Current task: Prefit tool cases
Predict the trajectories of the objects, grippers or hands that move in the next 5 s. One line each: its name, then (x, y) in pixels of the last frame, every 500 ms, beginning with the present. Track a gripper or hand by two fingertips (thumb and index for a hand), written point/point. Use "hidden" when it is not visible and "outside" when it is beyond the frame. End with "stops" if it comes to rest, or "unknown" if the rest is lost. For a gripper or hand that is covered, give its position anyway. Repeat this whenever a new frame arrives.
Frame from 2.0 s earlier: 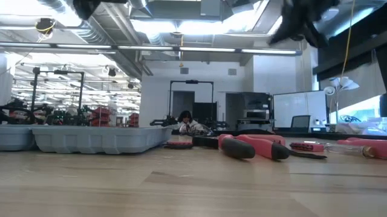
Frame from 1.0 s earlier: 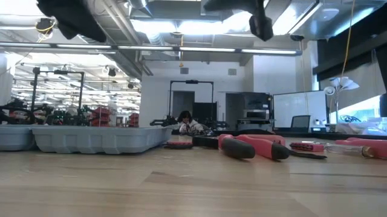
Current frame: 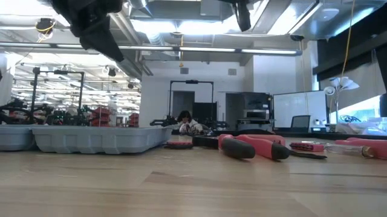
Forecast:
robot's left gripper: (123, 60)/(123, 60) (117, 68)/(117, 68) (109, 80)/(109, 80) stops
robot's right gripper: outside (194, 9)/(194, 9) (194, 10)/(194, 10) (195, 11)/(195, 11) (195, 13)/(195, 13) (194, 17)/(194, 17) (193, 20)/(193, 20) stops

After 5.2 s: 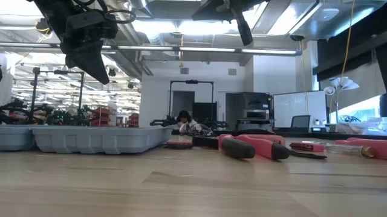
black tape roll: (206, 142) (206, 142) (206, 142) (206, 142) (206, 142) (206, 141) (205, 141) (173, 136) (141, 131) (115, 127) hidden
robot's left gripper: (108, 82)/(108, 82) (108, 82)/(108, 82) (108, 82)/(108, 82) (108, 82)/(108, 82) (108, 82)/(108, 82) (108, 82)/(108, 82) (108, 82)/(108, 82) (109, 82)/(109, 82) (115, 78)/(115, 78) (113, 77)/(113, 77) (90, 99)/(90, 99)
robot's right gripper: (192, 20)/(192, 20) (192, 20)/(193, 20) (182, 35)/(187, 45) (201, 114)/(209, 120) (205, 135)/(211, 137) (205, 136)/(211, 137) (205, 142)/(209, 143) (201, 119)/(202, 119) (149, 61)/(150, 63) (124, 49)/(130, 81) (160, 51)/(167, 86)

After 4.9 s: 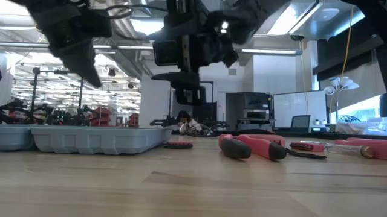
hex key set in pink holder: (178, 145) (178, 145) (178, 145) (185, 146) (190, 146) (193, 146) (194, 146) stops
robot's left gripper: (101, 86)/(101, 86) (100, 92)/(100, 87) (105, 113)/(102, 101) (130, 137)/(135, 130) (133, 121)/(137, 115) (125, 124)/(129, 120) (132, 135)/(137, 135) (121, 138)/(121, 139) (133, 113)/(134, 111) (135, 127)/(145, 122) (128, 140)/(138, 138)
robot's right gripper: (148, 39)/(154, 75) (211, 79)/(216, 88) (258, 35)/(269, 37) (274, 34)/(284, 34) (274, 39)/(283, 39) (273, 39)/(281, 38) (270, 38)/(278, 38) (266, 37)/(274, 37) (266, 37)/(274, 37) stops

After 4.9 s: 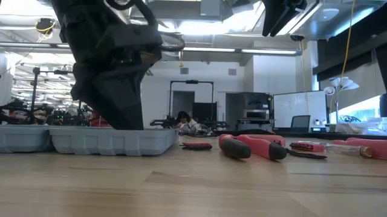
black tape roll: hidden (138, 125) hidden hidden hidden (162, 124) (169, 126) (169, 126) (168, 126) (164, 124) (161, 124)
robot's left gripper: (130, 134)/(140, 132) (133, 139)/(137, 139) (130, 108)/(130, 108) (125, 117)/(126, 117) (131, 122)/(140, 118) (132, 138)/(143, 134) (132, 127)/(139, 125) (127, 120)/(127, 119) (139, 135)/(139, 136) (154, 139)/(156, 140) (158, 133)/(159, 133)
robot's right gripper: (264, 36)/(271, 36) (261, 35)/(268, 36) (256, 32)/(262, 35) (255, 57)/(261, 62) (251, 57)/(256, 64) (249, 56)/(254, 63) (247, 53)/(254, 67) (206, 40)/(224, 75) (172, 93)/(198, 126) (171, 98)/(195, 128) (164, 93)/(186, 122)

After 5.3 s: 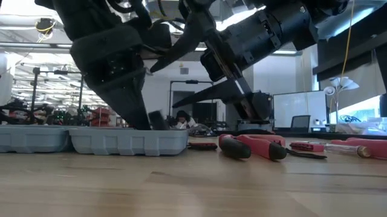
black tape roll: (159, 124) hidden hidden hidden hidden hidden (160, 98) (176, 117) (181, 127) (177, 127) (177, 127)
hex key set in pink holder: (202, 146) (202, 146) (204, 146) (207, 146) stops
robot's left gripper: (147, 134)/(147, 134) (126, 110)/(125, 110) (146, 113)/(146, 109) (145, 134)/(145, 131) (148, 143)/(149, 144) (141, 115)/(141, 115) (164, 99)/(164, 99) (174, 120)/(174, 120) (188, 119)/(186, 121) (189, 111)/(186, 115) (157, 111)/(156, 111)
robot's right gripper: (154, 75)/(173, 106) (153, 77)/(170, 106) (200, 48)/(212, 67) (243, 33)/(254, 46) (245, 35)/(256, 47) (246, 36)/(257, 48) (246, 37)/(257, 48) (244, 36)/(256, 47) (244, 36)/(256, 47) (245, 36)/(257, 47) (225, 54)/(226, 55)

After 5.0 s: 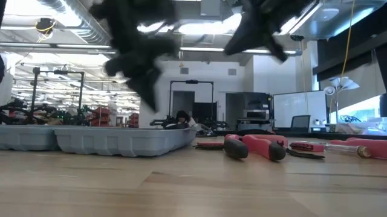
black tape roll: (177, 127) (177, 127) (176, 128) (175, 128) (176, 128) (174, 128) (173, 129) (171, 129) (162, 129) (165, 129) (168, 129)
hand on the left: outside outside outside outside outside outside outside (67, 124)/(72, 126) (91, 115)/(86, 123) (104, 120)/(97, 126) (116, 125)/(109, 129)
robot's left gripper: (157, 111)/(156, 111) (94, 121)/(94, 121) (98, 130)/(98, 130) (103, 129)/(103, 129) (114, 123)/(114, 123) (113, 123)/(113, 123) (114, 123)/(114, 123) (114, 123)/(114, 123) (115, 122)/(115, 122) (119, 120)/(119, 120) (119, 120)/(119, 120)
robot's right gripper: (225, 54)/(226, 55) (182, 103)/(182, 103) (188, 121)/(188, 121) (185, 119)/(185, 119) (173, 112)/(173, 112) (173, 136)/(173, 136) (176, 118)/(176, 118) (180, 126)/(180, 126) (173, 125)/(173, 125) (167, 118)/(167, 118) (154, 137)/(154, 137)

